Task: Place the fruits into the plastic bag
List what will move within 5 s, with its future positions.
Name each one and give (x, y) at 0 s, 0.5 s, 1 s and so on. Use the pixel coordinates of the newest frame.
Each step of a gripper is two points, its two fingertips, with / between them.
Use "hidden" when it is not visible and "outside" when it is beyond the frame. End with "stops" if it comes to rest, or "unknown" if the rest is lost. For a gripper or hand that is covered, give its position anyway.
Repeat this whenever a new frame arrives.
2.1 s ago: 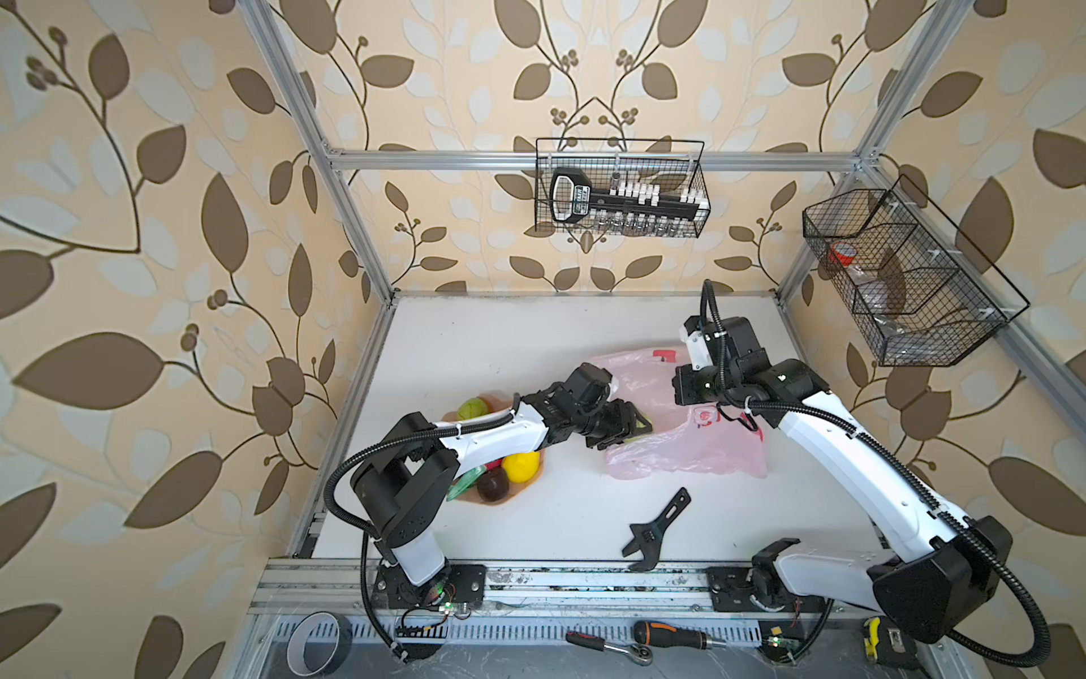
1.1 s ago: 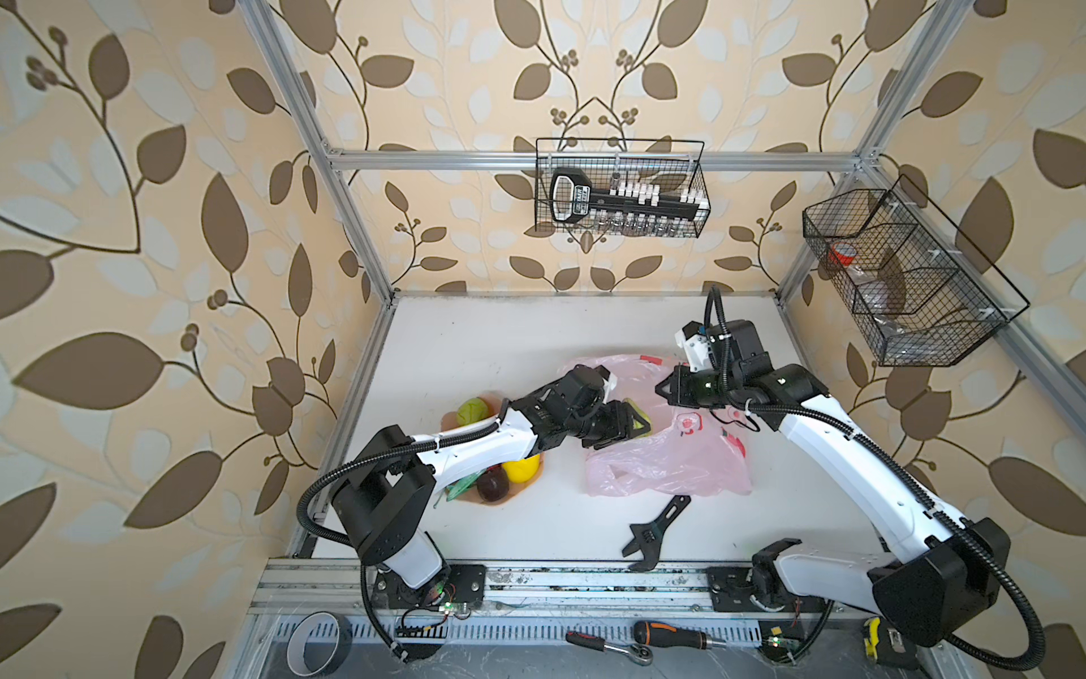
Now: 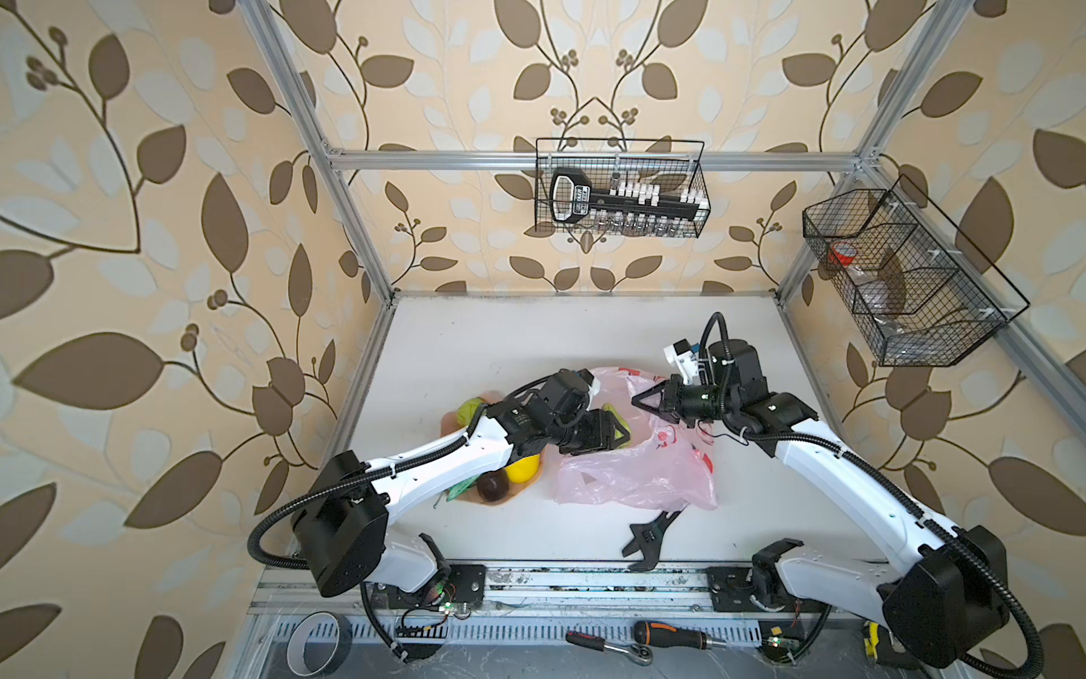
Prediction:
robot's left gripper: (606, 441)/(628, 437) (612, 450)/(633, 446) (614, 458)/(636, 454) (614, 459)/(646, 453) (597, 434)/(634, 430) (541, 429)/(583, 429) (465, 417)/(513, 406) (445, 412)/(488, 394) (452, 423)/(491, 404) (459, 428)/(489, 413) (462, 425)/(486, 413)

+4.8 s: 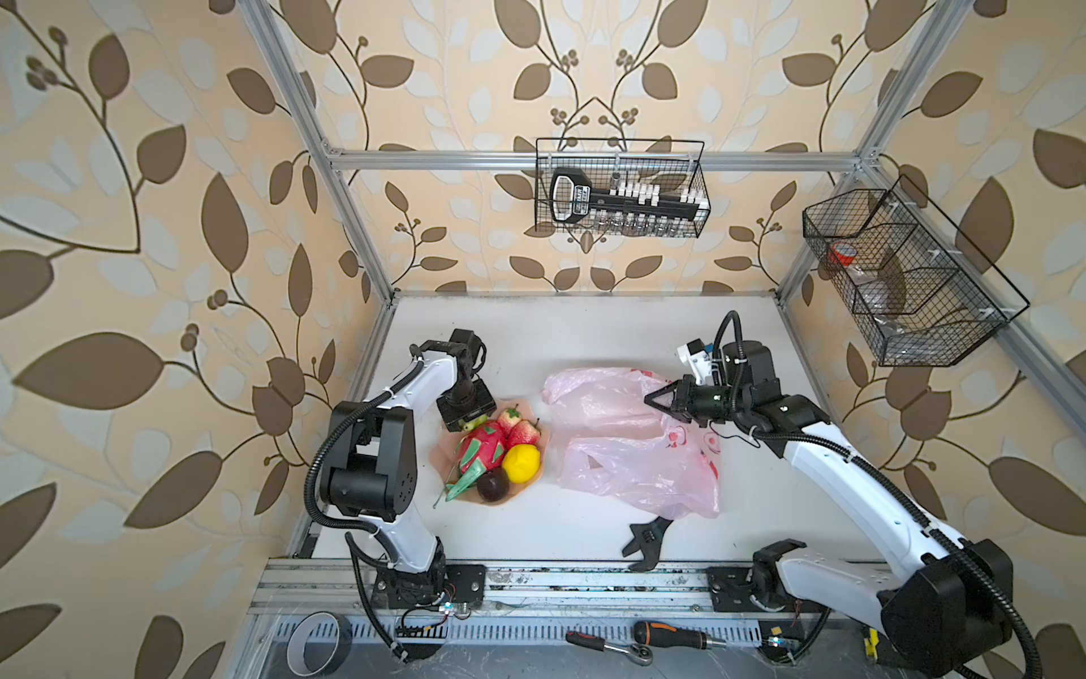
green pear: (473, 416) (485, 417) (497, 417) (524, 428) (553, 445) (577, 472) (589, 480) hidden hidden hidden hidden
robot's left gripper: (463, 428)/(487, 415) (460, 417)/(484, 403) (487, 417)/(509, 404) (537, 433)/(554, 422) (557, 447)/(574, 439) (580, 475)/(599, 472) (594, 484)/(616, 483) (625, 465)/(648, 464) (664, 460)/(688, 459) (649, 465)/(680, 462) (635, 464)/(672, 463)

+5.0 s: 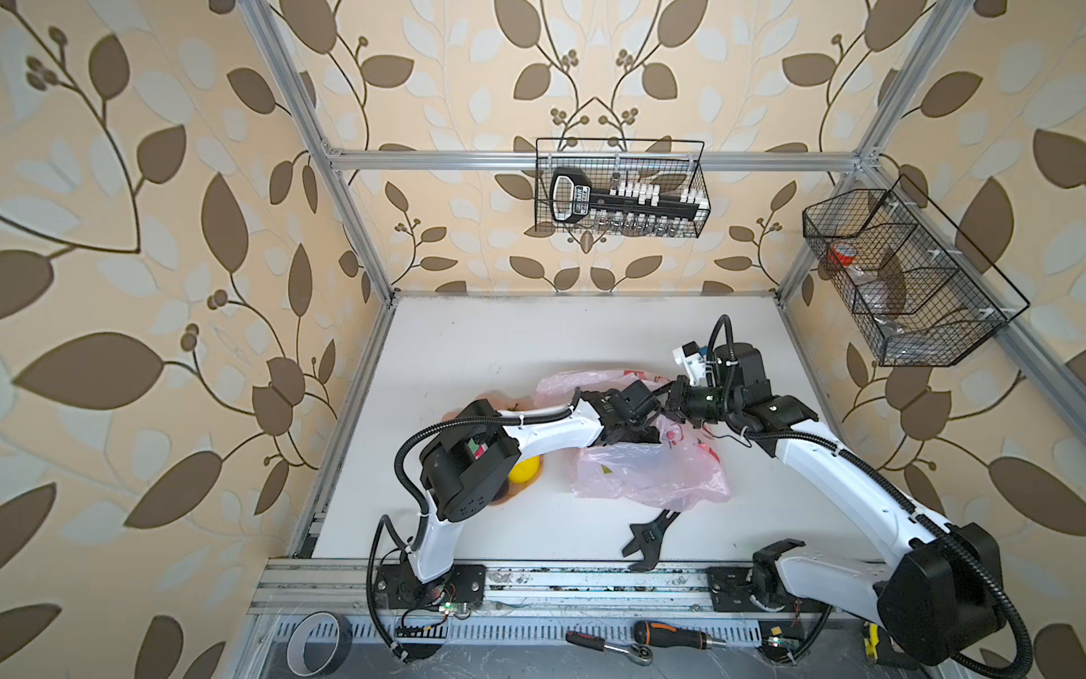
robot's left gripper: (635, 464)/(672, 463) (619, 453)/(659, 454) (595, 434)/(637, 436) (550, 431)/(593, 429) (519, 435)/(564, 432) (500, 449)/(546, 444) (471, 489)/(515, 474) (474, 496)/(512, 481) (477, 496)/(510, 482) (481, 496)/(509, 484) (482, 485)/(509, 475)

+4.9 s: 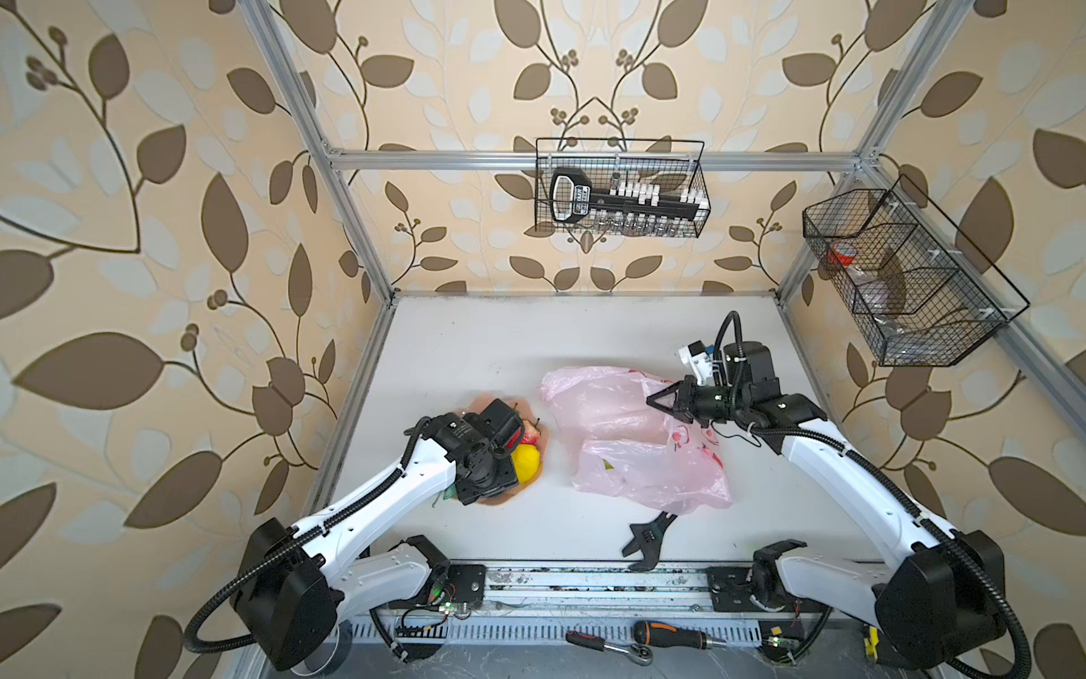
dark purple round fruit: (490, 482) (495, 466) (532, 447) (551, 437) (564, 433) (593, 439) (620, 444) (636, 435) hidden hidden hidden
robot's left gripper: (481, 492)/(508, 481) (485, 472)/(512, 461) (522, 458)/(545, 448) (546, 447)/(565, 435) (554, 445)/(573, 432) (587, 453)/(607, 443) (615, 458)/(636, 451) (630, 456)/(652, 449) (654, 455)/(676, 448) (650, 463)/(684, 456) (644, 461)/(681, 454)

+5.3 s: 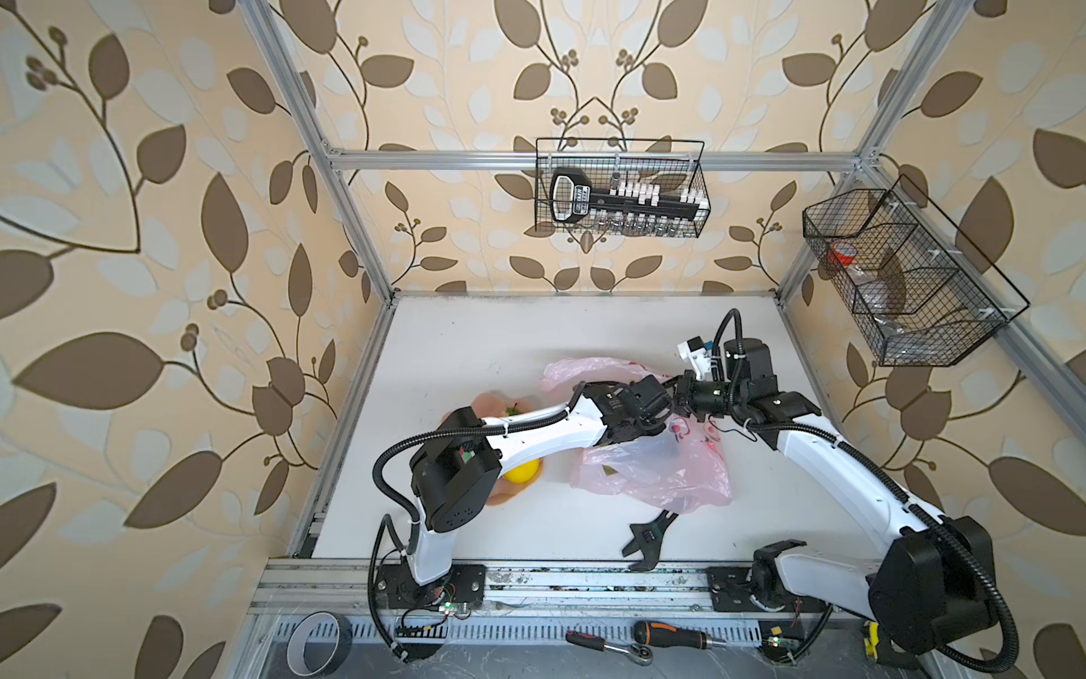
robot's left gripper: (636, 455)/(675, 452) (607, 445)/(648, 443) (565, 432)/(606, 427) (507, 438)/(555, 425) (491, 475)/(533, 450) (502, 474)/(540, 447) (504, 479)/(542, 453) (504, 482)/(542, 458) (509, 478)/(541, 459) (505, 471)/(543, 452) (500, 463)/(542, 459)

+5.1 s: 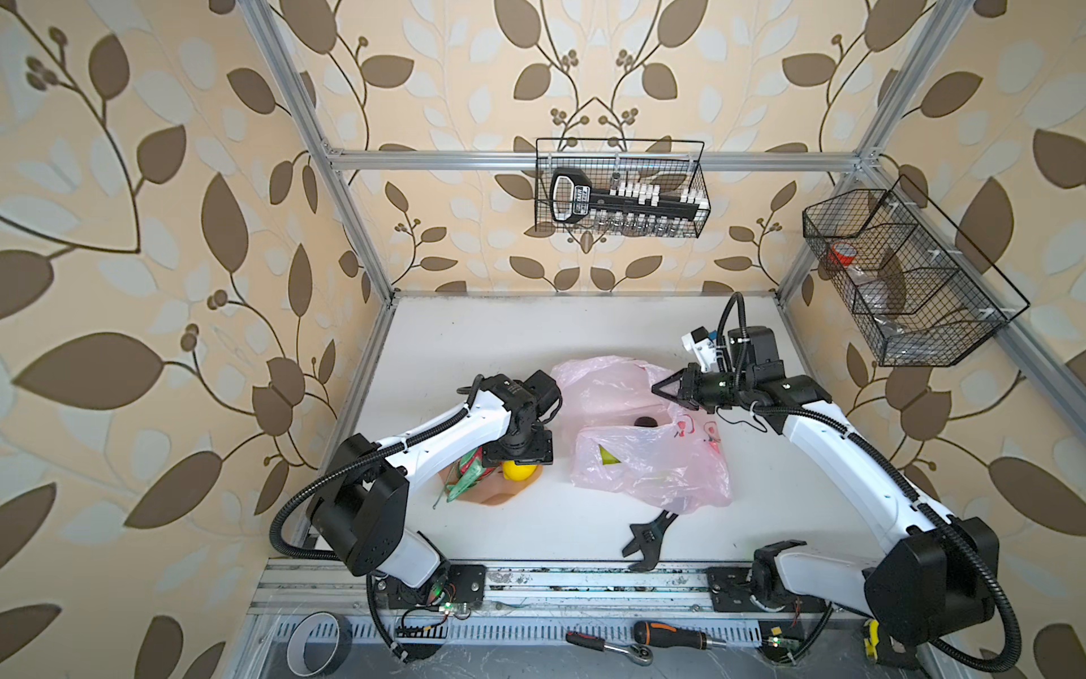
yellow lemon: (521, 463) (521, 463) (521, 463) (522, 457) (526, 447) (543, 439) (567, 430) (587, 439) (604, 434) (618, 426) hidden
robot's left gripper: (500, 463)/(542, 462) (505, 458)/(545, 460) (508, 457)/(541, 459) (510, 457)/(537, 459) (515, 439)/(543, 438) (531, 439)/(556, 431) (556, 424)/(576, 410) (580, 443)/(599, 430) (588, 448)/(608, 435) (619, 438)/(639, 426) (656, 445)/(678, 435)

